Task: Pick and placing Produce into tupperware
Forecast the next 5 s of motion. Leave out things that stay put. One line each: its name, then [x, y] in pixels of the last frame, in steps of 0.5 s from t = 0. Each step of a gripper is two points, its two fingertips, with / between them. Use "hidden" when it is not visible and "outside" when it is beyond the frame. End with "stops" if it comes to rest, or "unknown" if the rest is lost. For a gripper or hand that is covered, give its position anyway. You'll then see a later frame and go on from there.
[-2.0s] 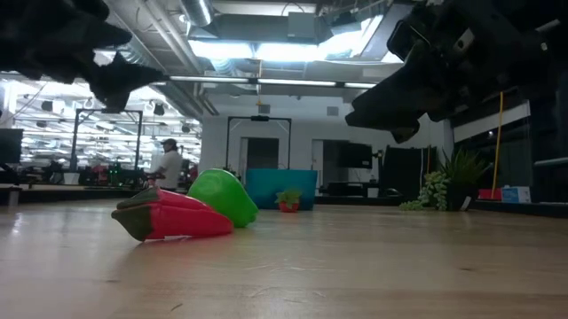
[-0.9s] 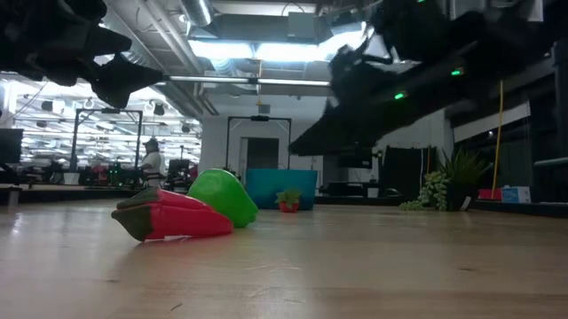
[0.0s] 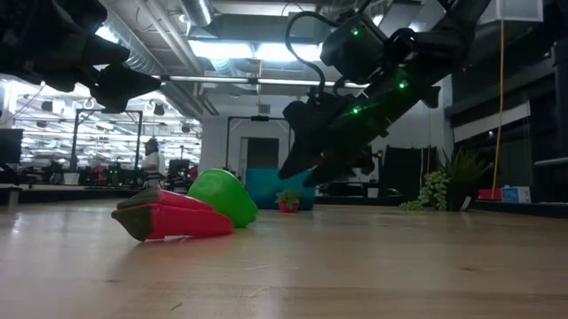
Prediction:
red toy strawberry: [288, 201] [288, 201] [288, 201] [269, 201] [174, 200] [79, 199] [21, 202] [97, 224] [112, 232] stops
robot's right gripper: [281, 185]/[303, 192] [279, 189]/[303, 200] [273, 203]/[298, 215] [274, 204]/[299, 215] [281, 207]/[293, 213] [282, 211]/[287, 213] [281, 217]/[282, 217] stops

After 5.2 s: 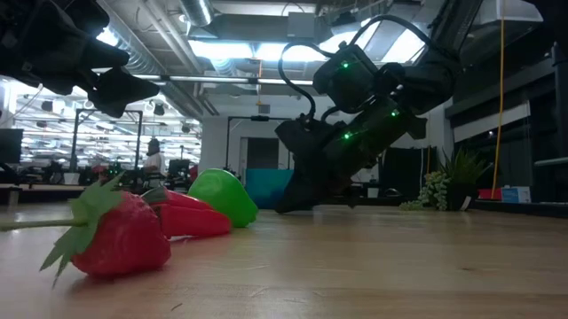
robot's right gripper: [276, 217]/[277, 217] [263, 190]/[263, 191] [263, 114]/[264, 115] [270, 82]/[270, 83] [270, 82]/[271, 83] [272, 81]/[273, 82] [283, 68]/[282, 71] [294, 44]/[288, 70] [293, 34]/[290, 76] [290, 30]/[289, 73] [294, 22]/[287, 66]

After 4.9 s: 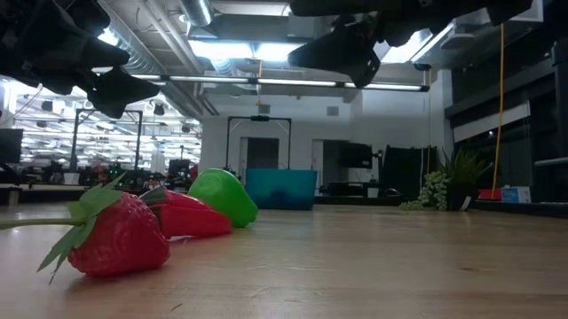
green toy pear: [222, 198] [222, 198] [222, 198] [222, 198] [222, 198] [222, 198] [222, 198] [223, 195] [224, 188] [224, 174] [247, 133]
robot's left gripper: [158, 89]/[129, 60] [158, 89]/[129, 60] [156, 99]/[127, 72] [155, 100]/[126, 74] [154, 106]/[124, 82] stops
robot's right gripper: [293, 26]/[289, 71] [292, 7]/[282, 45] [269, 62]/[260, 92] [242, 112]/[234, 134] [221, 161]/[209, 175] [219, 183]/[207, 192] [217, 206]/[206, 212] [211, 209]/[202, 214] [209, 208]/[203, 213] [212, 177]/[207, 187] [233, 135]/[233, 143]

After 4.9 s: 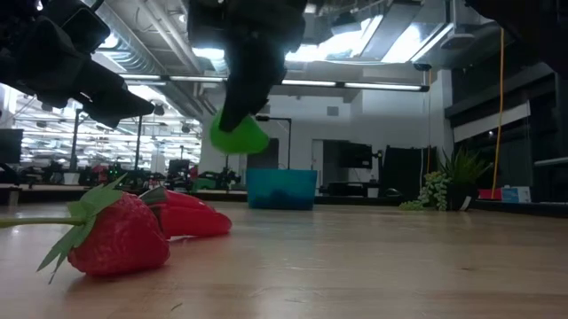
green toy pear: [238, 132] [283, 135] [300, 134] [313, 134] [308, 135] [304, 136] [305, 138] [299, 136] [297, 138] [292, 142] [284, 158]
robot's left gripper: [153, 109]/[123, 85] [153, 109]/[123, 85] [153, 109]/[123, 85] [153, 108]/[123, 85] [153, 108]/[123, 85] [152, 110]/[123, 88] [155, 111]/[127, 90] [156, 112]/[131, 91] [164, 116]/[145, 98] [168, 118]/[152, 101] [168, 118]/[152, 101]
robot's right gripper: [225, 139]/[224, 148] [272, 145]/[272, 146] [311, 152]/[310, 146] [306, 148]/[307, 142] [298, 152]/[301, 146] [297, 143]/[301, 140] [296, 145]/[302, 148] [287, 135]/[291, 144] [289, 136]/[293, 146] [287, 136]/[290, 146] [274, 158]/[277, 168]

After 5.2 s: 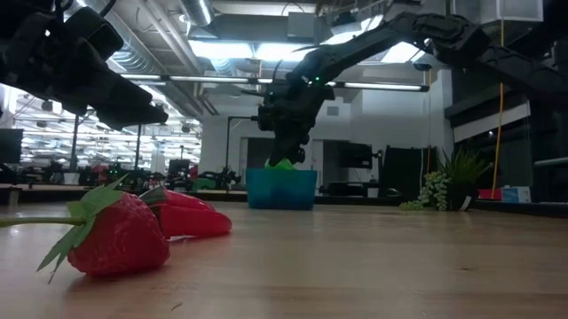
green toy pear: [280, 167] [274, 167] [268, 177] stops
robot's left gripper: [168, 118]/[152, 101] [168, 118]/[152, 101] [168, 118]/[152, 101] [168, 118]/[152, 101] [167, 121]/[151, 105] [167, 120]/[151, 104] [169, 113]/[154, 94] [170, 113]/[155, 94] [172, 113]/[161, 96] [185, 85]/[175, 65] [190, 89]/[186, 68]
robot's right gripper: [272, 168]/[274, 178] [267, 169]/[268, 180] [265, 170]/[268, 185] [275, 129]/[277, 146] [294, 85]/[293, 103] [367, 51]/[357, 71] [426, 74]/[405, 94] [426, 72]/[405, 94] [426, 72]/[405, 93] [426, 76]/[405, 98] [427, 93]/[406, 114]

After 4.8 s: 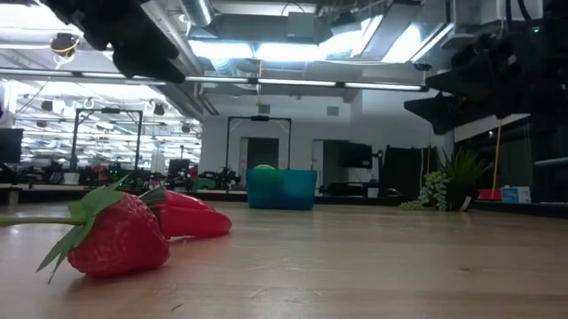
red toy chili pepper: [174, 215] [174, 215] [174, 215] [174, 215] [174, 215] [174, 215] [181, 216] [182, 217] [183, 217] [193, 216] [202, 215]
robot's left gripper: [184, 80]/[177, 57] [198, 92]/[195, 76] [206, 92]/[212, 70] [200, 125]/[214, 115] [184, 151]/[204, 152] [172, 159]/[195, 160] [163, 202]/[182, 218] [166, 229]/[182, 254] [166, 232]/[181, 256] [168, 241]/[174, 251] [169, 240]/[174, 250]
robot's right gripper: [426, 90]/[406, 111] [427, 94]/[406, 115] [430, 118]/[413, 143] stops

